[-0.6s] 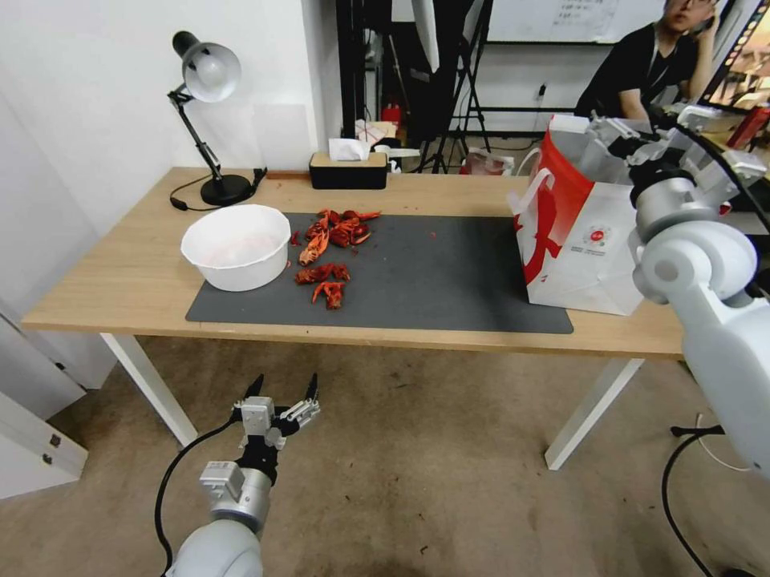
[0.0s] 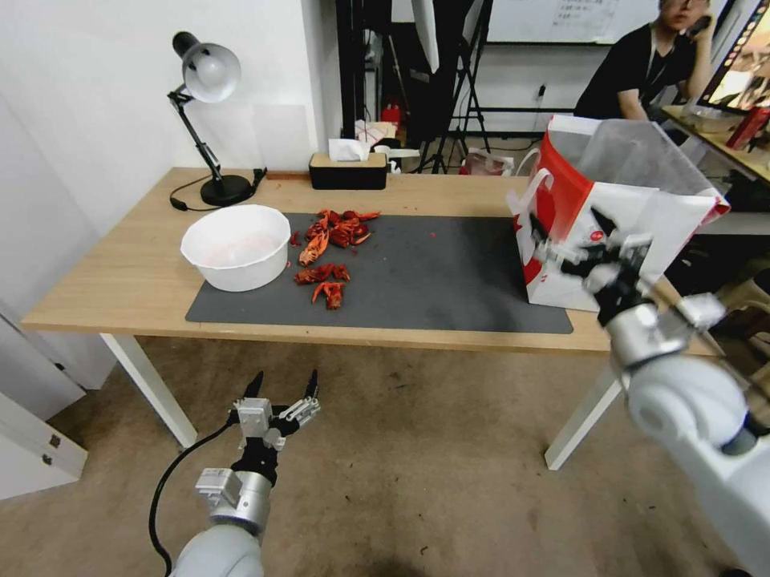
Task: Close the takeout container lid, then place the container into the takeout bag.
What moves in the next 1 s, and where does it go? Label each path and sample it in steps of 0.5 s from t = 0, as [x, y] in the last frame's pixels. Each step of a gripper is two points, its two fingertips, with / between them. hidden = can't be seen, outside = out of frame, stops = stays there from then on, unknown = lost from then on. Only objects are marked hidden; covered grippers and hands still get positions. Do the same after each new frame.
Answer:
robot's right gripper: [590, 214]/[531, 222] [581, 328]/[526, 331] [570, 356]/[516, 357]

